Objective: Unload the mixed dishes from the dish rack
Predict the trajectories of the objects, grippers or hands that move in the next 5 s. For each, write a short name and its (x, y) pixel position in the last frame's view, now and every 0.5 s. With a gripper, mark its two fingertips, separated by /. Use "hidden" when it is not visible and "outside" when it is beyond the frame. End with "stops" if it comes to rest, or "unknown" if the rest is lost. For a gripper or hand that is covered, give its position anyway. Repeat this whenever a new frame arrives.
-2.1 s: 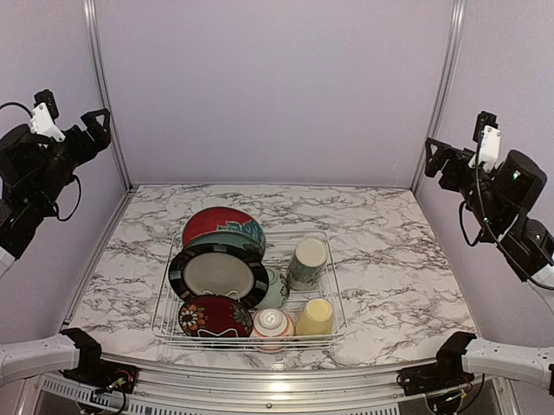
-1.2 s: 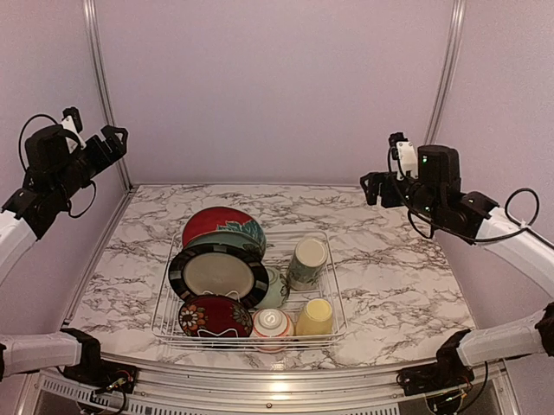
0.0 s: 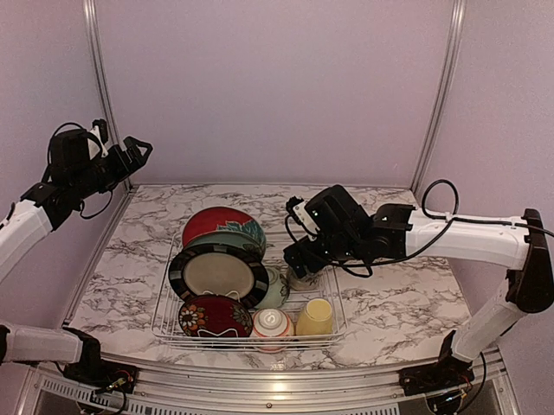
tall teal and cream mug: (306, 265) (306, 265) (306, 265) (307, 263) (309, 250) (309, 230) (309, 213) (317, 192) (318, 174) stops
robot's left gripper: (127, 166)/(150, 147) (130, 168)/(153, 150) (131, 169)/(154, 151) (132, 170)/(155, 152) (136, 171)/(157, 152) (158, 173)/(180, 157) (210, 175)/(231, 163) (247, 176)/(264, 160) (280, 188)/(289, 171) (299, 175)/(301, 164) (304, 164)/(304, 161)
robot's right gripper: (287, 258)/(319, 238) (294, 257)/(327, 238) (295, 260)/(322, 245) (296, 258)/(322, 244) (299, 236)/(325, 224) (304, 205)/(329, 202) (316, 190)/(333, 198) (337, 167)/(343, 184) (341, 150)/(340, 169) stops

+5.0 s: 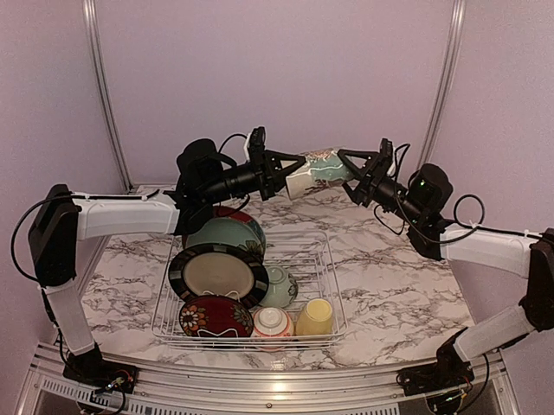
tall teal and cream mug: (317, 172) (315, 169) (261, 155) (182, 153) (143, 188) (143, 208) (145, 217) stops
robot's left gripper: (304, 164)/(304, 161) (306, 160)/(307, 157) (270, 149)/(272, 146) (175, 137)/(178, 135) (148, 195)/(151, 195) (152, 216)/(155, 216) (155, 213)/(158, 213) (144, 202)/(160, 203) (151, 153)/(184, 152) (178, 166)/(206, 163) (181, 158)/(208, 153)
robot's right gripper: (340, 152)/(338, 170) (344, 150)/(347, 171) (347, 144)/(357, 161) (335, 159)/(359, 171) (331, 192)/(364, 194) (335, 206)/(368, 203) (336, 199)/(370, 196) (333, 204)/(366, 201) (307, 236)/(338, 219) (291, 300)/(317, 273) (302, 324)/(325, 300)

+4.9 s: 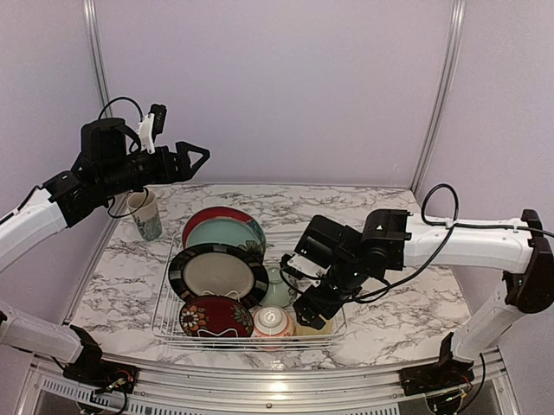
yellow mug: (314, 320) (314, 320) (314, 320) (313, 320) (313, 320) (313, 320) (313, 319) (316, 283) (322, 227) (314, 171) (298, 170)
robot's left gripper: (181, 158)/(208, 154) (182, 158)/(209, 154) (183, 158)/(210, 154) (183, 158)/(210, 154) (185, 157)/(211, 153) (182, 155)/(207, 153) (181, 158)/(206, 156) (181, 163)/(206, 159) (187, 158)/(209, 149) (257, 169)/(264, 154) (284, 169)/(286, 157)
robot's right gripper: (299, 322)/(324, 297) (301, 322)/(324, 300) (299, 324)/(322, 301) (292, 322)/(318, 293) (286, 312)/(324, 293) (293, 321)/(331, 311) (298, 318)/(328, 309) (297, 288)/(328, 279) (328, 216)/(350, 218) (319, 166)/(327, 172) (305, 169)/(307, 173)

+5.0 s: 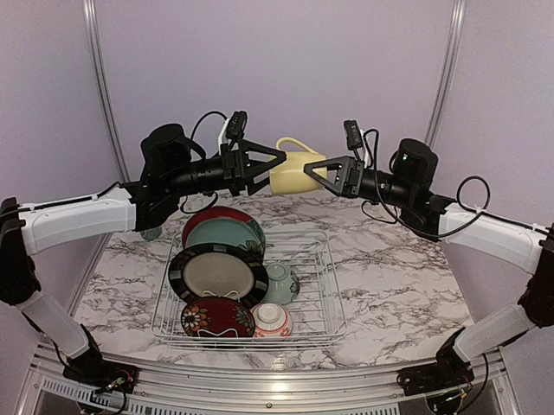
yellow mug: (298, 170) (294, 169) (225, 149) hidden (92, 228) (106, 241) (118, 246) (121, 249) stops
robot's left gripper: (284, 170)/(285, 157) (288, 165)/(288, 163) (260, 156)/(262, 155) (134, 149)/(137, 147) (93, 208)/(95, 206) (110, 233)/(112, 231) (127, 237)/(129, 235) (128, 242)/(131, 238) (117, 239)/(131, 222) (104, 209)/(123, 179) (130, 178)/(146, 155)
robot's right gripper: (305, 168)/(308, 173) (303, 171)/(303, 172) (307, 159)/(312, 160) (306, 164)/(316, 167) (308, 165)/(320, 170) (308, 167)/(322, 173) (308, 169)/(323, 174) (308, 173)/(324, 178) (309, 182)/(327, 185) (303, 200)/(325, 196) (281, 228)/(302, 216)

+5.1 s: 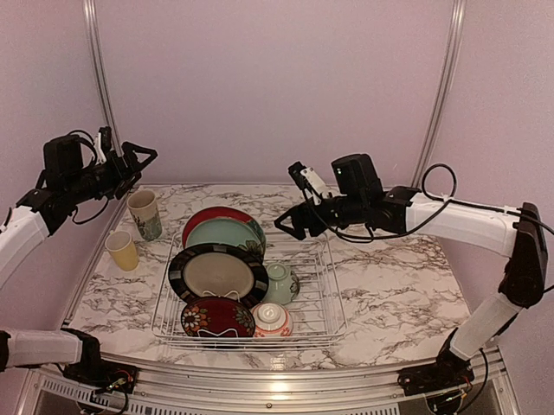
red plate with teal flower: (223, 239) (223, 239) (223, 239) (223, 239) (223, 239) (224, 238) (232, 231) (250, 199) (306, 190) (386, 197) (395, 213)
robot's left gripper: (140, 174)/(155, 153) (148, 178)/(166, 162) (150, 182)/(168, 167) (152, 183)/(170, 168) (153, 183)/(170, 168) (153, 183)/(171, 168) (153, 184)/(171, 169) (154, 184)/(171, 169) (158, 185)/(174, 169) (163, 186)/(180, 170) (164, 185)/(180, 169)
robot's right gripper: (276, 225)/(295, 213) (251, 222)/(261, 212) (248, 222)/(253, 216) (244, 228)/(248, 221) (243, 228)/(243, 227) (244, 226)/(245, 225) (251, 219)/(252, 218) (263, 189)/(264, 188) (331, 163)/(332, 163) (404, 199)/(405, 200) (409, 224)/(409, 225)

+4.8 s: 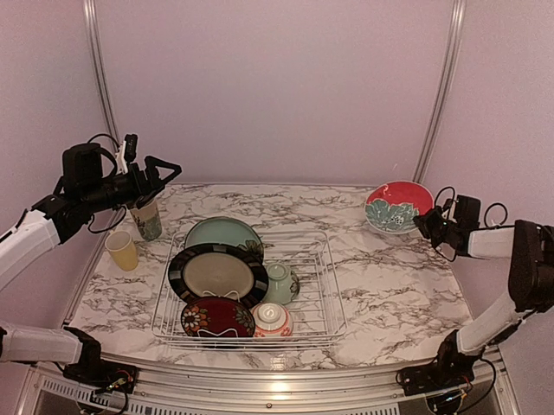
red plate with teal flower: (399, 207) (390, 220) (389, 224) stops
robot's right gripper: (414, 217)/(415, 218) (403, 233)/(404, 234) (404, 226)/(406, 234) (409, 224)/(419, 242) (422, 218)/(437, 233) (378, 205)/(397, 210) (301, 229)/(318, 212) (252, 268)/(259, 249) (243, 274)/(248, 260) (237, 273)/(240, 266) (238, 268)/(239, 264)

